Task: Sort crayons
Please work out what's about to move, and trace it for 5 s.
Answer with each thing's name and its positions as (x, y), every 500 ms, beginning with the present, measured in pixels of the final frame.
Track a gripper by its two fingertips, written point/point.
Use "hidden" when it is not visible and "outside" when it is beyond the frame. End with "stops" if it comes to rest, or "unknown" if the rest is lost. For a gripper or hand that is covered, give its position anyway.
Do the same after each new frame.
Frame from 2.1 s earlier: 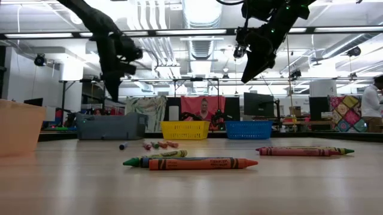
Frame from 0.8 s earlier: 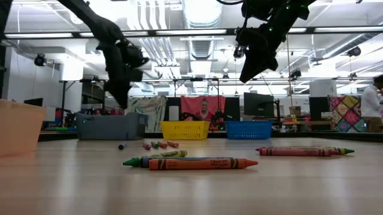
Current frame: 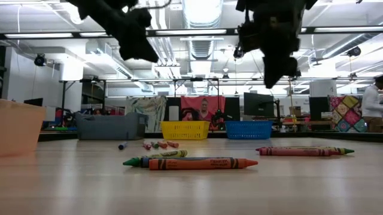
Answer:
red crayon: (287, 150) (287, 150) (287, 150) (287, 150) (288, 150) (286, 147) (273, 132) (259, 117) (235, 98) (242, 104) (250, 112)
robot's left gripper: (156, 61)/(157, 60) (149, 30)/(149, 27) (146, 7)/(145, 4) (142, 1)/outside (142, 2)/outside (142, 2)/outside (142, 2)/outside (143, 2)/outside (139, 12)/(138, 9) (142, 18)/(141, 16) (147, 32)/(147, 31)
robot's right gripper: (269, 84)/(269, 86) (300, 83)/(299, 86) (309, 109)/(307, 110) (305, 130)/(299, 129) (300, 141)/(294, 138) (298, 152)/(292, 148) (293, 152)/(292, 152) (275, 132)/(275, 132) (241, 97)/(241, 97) (244, 102)/(244, 102) (249, 112)/(249, 112)

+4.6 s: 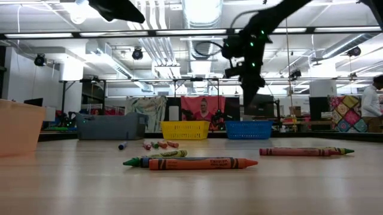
red crayon: (246, 106) (250, 113) (253, 117) hidden hidden hidden hidden hidden hidden hidden hidden
robot's left gripper: (143, 20)/(142, 19) (147, 32)/(147, 31) (147, 32)/(147, 31) (148, 34)/(148, 33) (149, 37)/(149, 36) (149, 37)/(149, 36) (164, 49)/(163, 48) (174, 86)/(172, 87) (175, 124)/(172, 125) (173, 135)/(168, 135) (177, 136)/(170, 137)
robot's right gripper: (246, 105)/(246, 105) (251, 113)/(251, 113) (251, 121)/(251, 120) (250, 121)/(250, 121) (249, 116)/(249, 116) (251, 87)/(252, 87) (259, 63)/(259, 65) (281, 73)/(280, 76) (280, 75)/(280, 79) (277, 73)/(277, 76) (277, 73)/(276, 76)

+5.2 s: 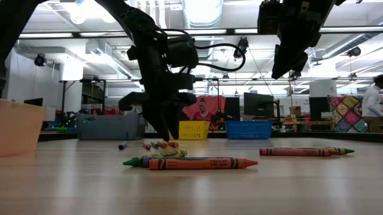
orange crayon: (172, 144) (174, 144) (179, 144) (187, 110) (151, 55) (73, 37) hidden hidden hidden hidden hidden
robot's left gripper: (175, 137)/(168, 139) (176, 144)/(170, 146) (175, 144)/(175, 144) (188, 111)/(188, 111) (154, 52)/(154, 52) (43, 40)/(43, 40) outside outside outside outside (95, 26)/(91, 24)
robot's right gripper: (277, 72)/(276, 76) (275, 73)/(275, 77) (275, 73)/(274, 77) (256, 75)/(257, 77) (252, 77)/(253, 78) (250, 76)/(251, 77) (249, 75)/(249, 76) (246, 72)/(246, 73) (244, 70)/(245, 72) (244, 70)/(245, 72) (245, 66)/(246, 68)

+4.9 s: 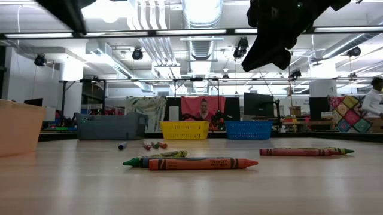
green crayon with yellowish wrapper: (309, 149) (309, 149) (309, 149) (309, 149) (309, 149) (307, 149) (300, 149) (294, 148) (279, 133) (225, 95) (185, 93)
robot's left gripper: (82, 35)/(77, 34) (123, 16)/(120, 13) (137, 45)/(137, 44) (145, 41)/(145, 40) (144, 41)/(145, 41) (144, 42)/(145, 41) (149, 56)/(149, 56) (151, 60)/(151, 61) (149, 54)/(150, 54) (140, 30)/(140, 29) (125, 5)/(125, 3)
robot's right gripper: (245, 67)/(246, 70) (253, 58)/(253, 62) (301, 89)/(302, 92) (326, 113)/(322, 114) (314, 122)/(310, 123) (315, 140)/(306, 139) (310, 147)/(302, 145) (303, 155)/(298, 153) (291, 141)/(290, 141) (233, 95)/(233, 95) (188, 91)/(188, 91)

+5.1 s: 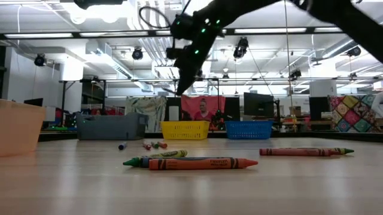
green crayon with yellowish wrapper: (178, 94) (184, 115) (192, 121) hidden hidden hidden hidden hidden hidden hidden hidden
robot's left gripper: (122, 2)/outside (117, 1)/outside (119, 3)/(119, 0) (119, 3)/(119, 0) (120, 4)/(120, 2) (125, 10)/(125, 8) (131, 20)/(131, 18) (136, 29)/(136, 27) (135, 50)/(133, 48) (133, 90)/(129, 91) (125, 126)/(119, 128)
robot's right gripper: (182, 94)/(182, 94) (189, 114)/(189, 114) (194, 125)/(194, 125) (193, 128)/(193, 128) (191, 120)/(192, 119) (193, 79)/(193, 79) (212, 45)/(212, 47) (225, 24)/(224, 27) (246, 36)/(245, 40) (277, 45)/(275, 49) (282, 44)/(279, 49)

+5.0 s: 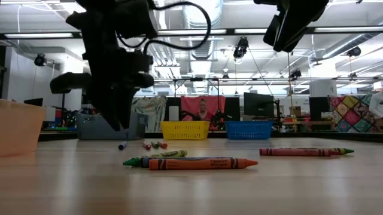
blue crayon: (123, 146) (122, 146) (119, 146) (118, 146) (117, 146) (121, 125) (126, 90) (123, 85) hidden hidden hidden
robot's left gripper: (125, 126)/(119, 128) (125, 137)/(119, 139) (124, 146)/(117, 148) (124, 149)/(117, 151) (121, 150)/(117, 151) (121, 134)/(121, 134) (134, 81)/(134, 81) (122, 94)/(122, 94) (123, 110)/(123, 110) (128, 105)/(128, 106) (141, 75)/(142, 74)
robot's right gripper: (282, 44)/(279, 49) (284, 43)/(281, 47) (284, 43)/(281, 47) (282, 43)/(280, 47) (279, 41)/(276, 45) (279, 41)/(276, 45) (277, 40)/(274, 44) (270, 37)/(267, 42) (269, 37)/(266, 42) (267, 37)/(265, 41) (257, 39)/(256, 43)

